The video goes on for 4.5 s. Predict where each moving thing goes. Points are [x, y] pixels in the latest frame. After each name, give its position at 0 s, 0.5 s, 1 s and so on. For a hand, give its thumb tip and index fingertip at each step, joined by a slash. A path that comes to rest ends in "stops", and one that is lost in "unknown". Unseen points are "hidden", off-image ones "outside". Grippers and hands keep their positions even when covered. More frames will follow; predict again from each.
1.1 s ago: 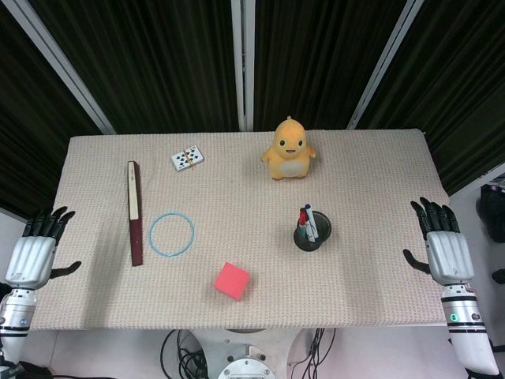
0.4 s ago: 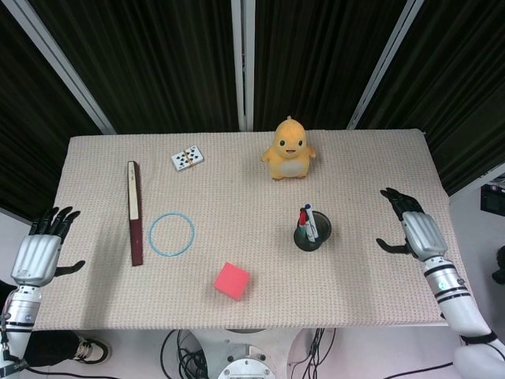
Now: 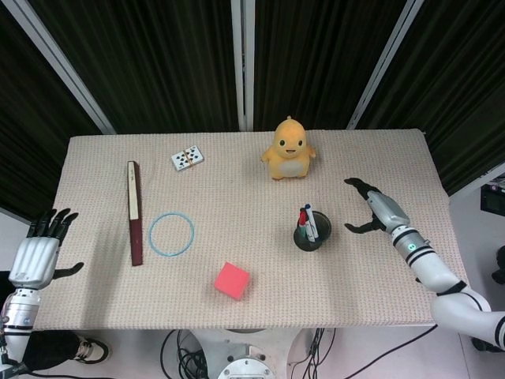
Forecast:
blue-capped white marker: [312, 223] [312, 223] [312, 223] [312, 223] [312, 224] [312, 225] [312, 221] [322, 203] [347, 202] [336, 210]
right robot hand: [346, 225]/[345, 181] [326, 223]/[320, 193] [319, 216]/[309, 197] [315, 214]/[308, 202] [312, 215]/[305, 206] [310, 216]/[305, 209] [309, 212]/[305, 205] [324, 196]/[321, 189] [348, 196]/[345, 189] [341, 204]/[341, 174]

